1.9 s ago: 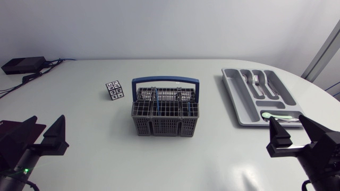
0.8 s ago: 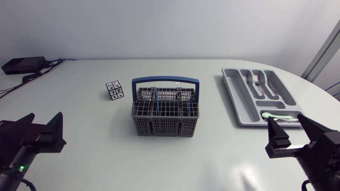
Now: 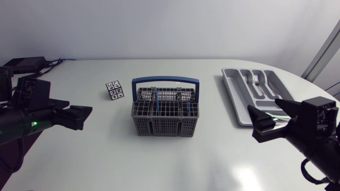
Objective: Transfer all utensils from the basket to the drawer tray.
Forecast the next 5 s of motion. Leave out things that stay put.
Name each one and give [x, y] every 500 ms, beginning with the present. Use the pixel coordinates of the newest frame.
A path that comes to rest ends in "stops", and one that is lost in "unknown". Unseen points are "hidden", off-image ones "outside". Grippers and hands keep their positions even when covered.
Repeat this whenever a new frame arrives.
blue chopstick: [158, 109] [158, 109] [158, 109] [158, 109] [158, 109] [157, 105] [155, 96] [151, 87] [144, 82] [141, 82] [140, 82]
robot's left gripper: [75, 109] [107, 109] [138, 104] [151, 99] [154, 97] [156, 93] [153, 84] [146, 72] [136, 67] [132, 67] [131, 67]
robot's right gripper: [263, 105] [238, 108] [210, 119] [200, 115] [199, 110] [199, 107] [189, 107] [187, 109] [186, 104] stops

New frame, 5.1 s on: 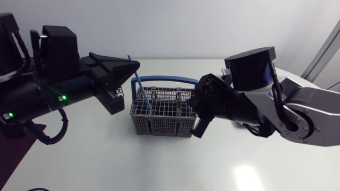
blue chopstick: [140, 82] [139, 84] [141, 87] [149, 97] [162, 114] [171, 122] [174, 123] [176, 120] [178, 117] stops
blue chopstick: [189, 114] [190, 99] [207, 84] [235, 84] [250, 90] [249, 96] [249, 100] hidden hidden hidden hidden
robot's left gripper: [131, 68] [131, 72] [130, 69] [143, 80] [159, 94] [168, 101] [172, 102] [176, 102] [174, 93] stops
robot's right gripper: [189, 102] [191, 85] [216, 54] [249, 69] [261, 68] [249, 76] [247, 77] [227, 80] [199, 117] [179, 119] [178, 118]

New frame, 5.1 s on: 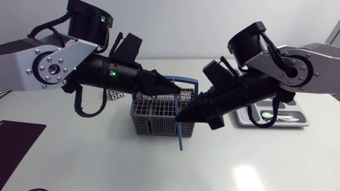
blue chopstick: [177, 114] [188, 114] [239, 84] [250, 91] [242, 107] stops
robot's left gripper: [173, 91] [168, 84] [134, 68] [113, 71] [99, 83] [90, 91] [81, 96] [75, 105] [64, 106] [62, 113] [56, 119]
robot's right gripper: [178, 118] [184, 120] [237, 87] [249, 90] [247, 97] [250, 94] [259, 93] [269, 98] [286, 102] [290, 110] [288, 117]

